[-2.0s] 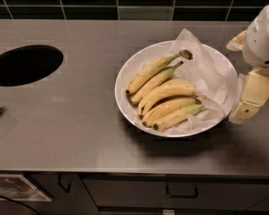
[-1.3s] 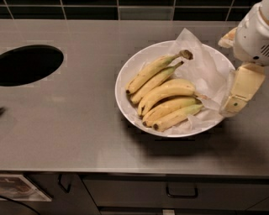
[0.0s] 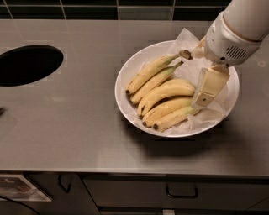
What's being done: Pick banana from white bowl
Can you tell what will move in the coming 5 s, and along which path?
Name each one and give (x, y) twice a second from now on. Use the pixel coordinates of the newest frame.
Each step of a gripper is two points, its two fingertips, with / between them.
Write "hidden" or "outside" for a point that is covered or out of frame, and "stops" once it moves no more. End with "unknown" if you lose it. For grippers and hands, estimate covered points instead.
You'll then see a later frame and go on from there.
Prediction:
robot gripper: (192, 55)/(195, 107) (185, 56)/(188, 105) (179, 58)/(182, 104) (179, 63)/(181, 100) (181, 67)/(182, 100) (177, 71)/(180, 99) (174, 74)/(177, 100) (170, 77)/(174, 101) (168, 78)/(171, 102) (168, 81)/(171, 95) (169, 80)/(171, 94)

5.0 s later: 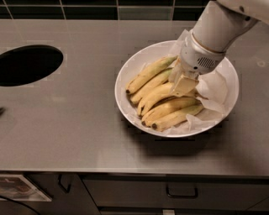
yellow banana: (167, 94) (170, 92) (169, 101) stops
robot gripper: (169, 80)/(171, 94) (178, 74)/(180, 84) (187, 71)/(190, 76) (190, 66)/(193, 72) (190, 66)/(193, 73) (191, 58)/(196, 82) (194, 32)/(207, 105) (194, 31)/(204, 109) (185, 52)/(190, 105) (176, 58)/(181, 106) (167, 65)/(172, 107)

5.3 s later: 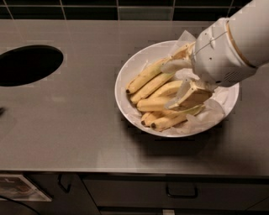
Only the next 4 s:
yellow banana: (169, 102) (169, 102) (169, 102) (169, 102) (169, 102) (169, 102) (169, 103) (171, 102) (175, 101)
robot gripper: (161, 69)/(166, 107) (165, 74)/(169, 108) (170, 80)/(172, 110) (172, 85)/(174, 112) (171, 89)/(173, 116) (171, 91)/(173, 120) (171, 93)/(173, 117) (173, 94)/(174, 112) (177, 92)/(179, 112)

